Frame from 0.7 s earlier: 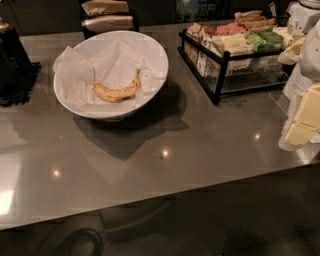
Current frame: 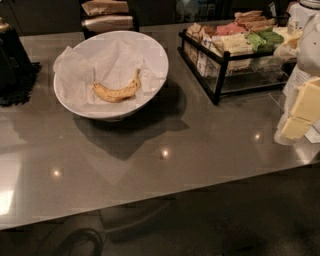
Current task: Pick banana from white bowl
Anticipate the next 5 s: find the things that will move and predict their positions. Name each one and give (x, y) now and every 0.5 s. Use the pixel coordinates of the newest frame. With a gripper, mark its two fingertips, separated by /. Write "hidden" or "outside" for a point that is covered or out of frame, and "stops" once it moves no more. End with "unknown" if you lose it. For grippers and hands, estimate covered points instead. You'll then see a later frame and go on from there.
robot gripper: (282, 139)/(277, 53) (262, 124)/(258, 43) (243, 109)/(239, 34) (220, 93)/(216, 23) (185, 81)/(177, 17) (156, 74)/(146, 15) (147, 75)/(139, 17) (140, 74)/(133, 23) (133, 72)/(128, 35) (123, 77)/(118, 43) (117, 84)/(110, 50)

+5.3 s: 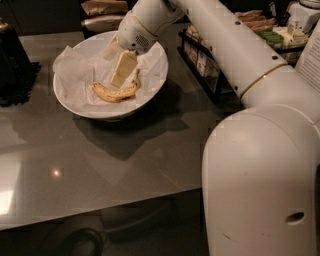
spotted yellow banana: (118, 91) (118, 91) (118, 91) (115, 92) (115, 92) (117, 91) (120, 89) (123, 87) (123, 85) (121, 81) (119, 76)
robot gripper: (114, 87)/(106, 56) (117, 95)/(112, 67) (119, 103)/(118, 77) (118, 105)/(117, 85) (118, 104)/(117, 89) (119, 103)/(117, 89) (122, 101)/(120, 88) (125, 99)/(123, 86) (125, 97)/(123, 84) (123, 93)/(120, 78) (122, 88)/(115, 72)

